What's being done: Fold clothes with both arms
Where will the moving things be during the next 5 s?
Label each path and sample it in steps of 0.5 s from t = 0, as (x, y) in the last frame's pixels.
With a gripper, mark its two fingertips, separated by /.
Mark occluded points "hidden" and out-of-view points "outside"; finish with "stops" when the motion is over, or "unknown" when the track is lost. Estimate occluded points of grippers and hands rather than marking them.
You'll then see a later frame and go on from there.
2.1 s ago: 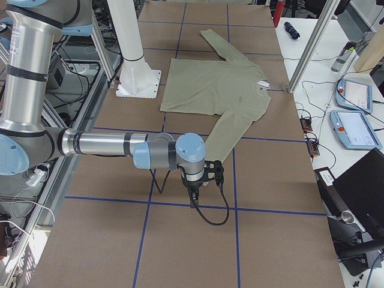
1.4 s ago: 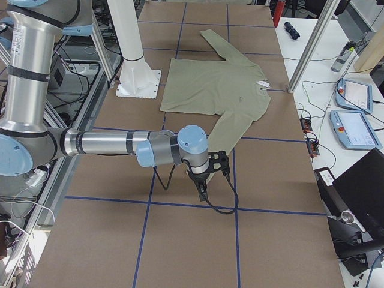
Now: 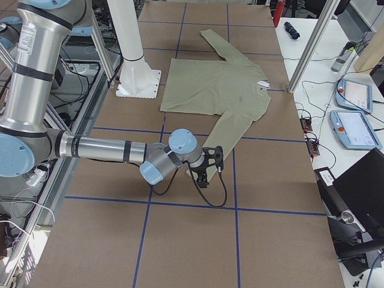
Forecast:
olive green long-sleeve shirt: (217, 96) (217, 96) (217, 96) (217, 96) (217, 96) (217, 96) (217, 95) (217, 92) (217, 89) (217, 85) (217, 83)
robot's right gripper: (207, 164)/(207, 183) (206, 169)/(205, 184) (207, 174)/(206, 187) (205, 176)/(204, 188) (206, 176)/(205, 186) (206, 181)/(206, 181) (209, 170)/(209, 171) (214, 137)/(214, 138) (228, 93)/(228, 93) (236, 64)/(236, 64) (242, 51)/(242, 51)

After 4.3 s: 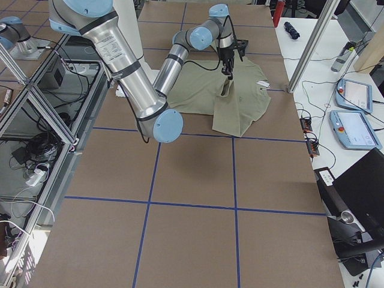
robot's left gripper: outside outside outside outside outside outside outside outside/(220, 4) (214, 11)/(209, 16) (208, 23)/(202, 28) (205, 28)/(199, 33)
robot's right gripper: (232, 74)/(232, 74) (241, 53)/(241, 53) (237, 51)/(237, 51) (232, 49)/(232, 49) (234, 47)/(234, 48) (236, 41)/(233, 47) (245, 41)/(242, 50) (253, 65)/(254, 76) (253, 90)/(258, 105) (248, 101)/(253, 116) (244, 103)/(248, 118)

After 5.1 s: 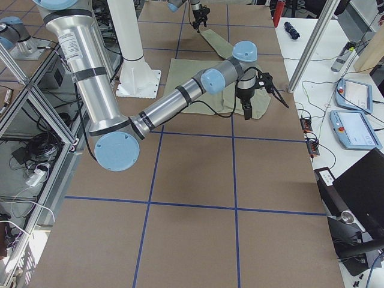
robot's left gripper: (205, 28)/(199, 34) (203, 32)/(200, 34) (202, 33)/(201, 33) (202, 33)/(202, 33) (216, 28)/(216, 28) (235, 29)/(235, 29) (242, 47)/(242, 47) (234, 75)/(234, 75) (224, 88)/(224, 88) (222, 88)/(219, 91) (230, 67)/(225, 73)
robot's right gripper: (243, 104)/(247, 119) (242, 105)/(246, 120) (241, 105)/(245, 121) (237, 111)/(241, 126) (229, 123)/(232, 139) (226, 130)/(229, 146) (226, 130)/(229, 147) (227, 130)/(229, 147) (227, 130)/(230, 146) (230, 125)/(234, 141) (236, 102)/(241, 116)

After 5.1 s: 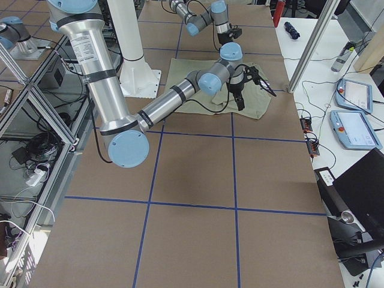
robot's left gripper: (232, 59)/(226, 65) (231, 37)/(224, 42) (230, 32)/(223, 37) stops
robot's right gripper: (235, 97)/(240, 110) (231, 84)/(233, 94) (225, 84)/(227, 90) (221, 88)/(223, 93) (219, 90)/(221, 93) (218, 91)/(220, 94) (219, 92)/(219, 93) (222, 91)/(222, 91) (235, 96)/(235, 96) (242, 104)/(242, 104) (240, 105)/(244, 108)

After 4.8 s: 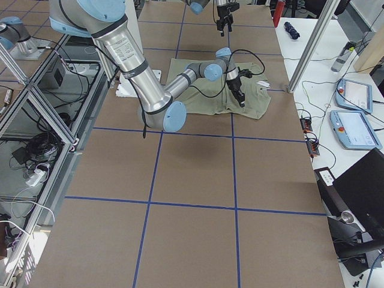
robot's left gripper: (230, 33)/(223, 37) (229, 32)/(223, 36) (214, 31)/(210, 35) (193, 42)/(193, 45) (178, 54)/(178, 57) (176, 58)/(177, 61) (175, 59)/(175, 62) (175, 60)/(175, 62) (175, 60)/(175, 60) (174, 56)/(174, 56) (173, 54)/(173, 54)
robot's right gripper: (241, 107)/(244, 108) (233, 94)/(237, 103) (209, 85)/(208, 97) (183, 83)/(180, 95) (177, 82)/(173, 94) (177, 81)/(173, 94) (177, 82)/(173, 94) (177, 82)/(173, 94) (176, 84)/(172, 97) (172, 93)/(167, 104) (166, 100)/(161, 110)

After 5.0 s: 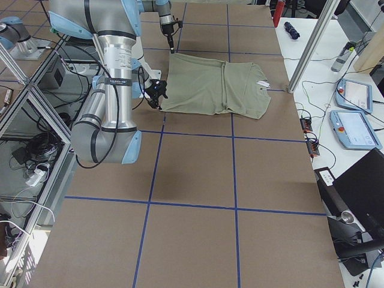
robot's left gripper: (173, 54)/(173, 54) (173, 54)/(173, 54) (173, 53)/(173, 53) (173, 53)/(173, 53) (170, 47)/(170, 47) (163, 25)/(163, 25) (180, 34)/(180, 34) (212, 37)/(212, 37) (226, 44)/(226, 44) (233, 54)/(233, 54) (234, 56)/(234, 56)
robot's right gripper: (166, 99)/(161, 110) (165, 102)/(160, 112) (164, 105)/(160, 113) (163, 108)/(162, 110) (163, 102)/(163, 102) (156, 84)/(156, 84) (176, 77)/(176, 77) (207, 82)/(207, 82) (232, 90)/(232, 90) (243, 99)/(243, 99) (245, 101)/(245, 101)

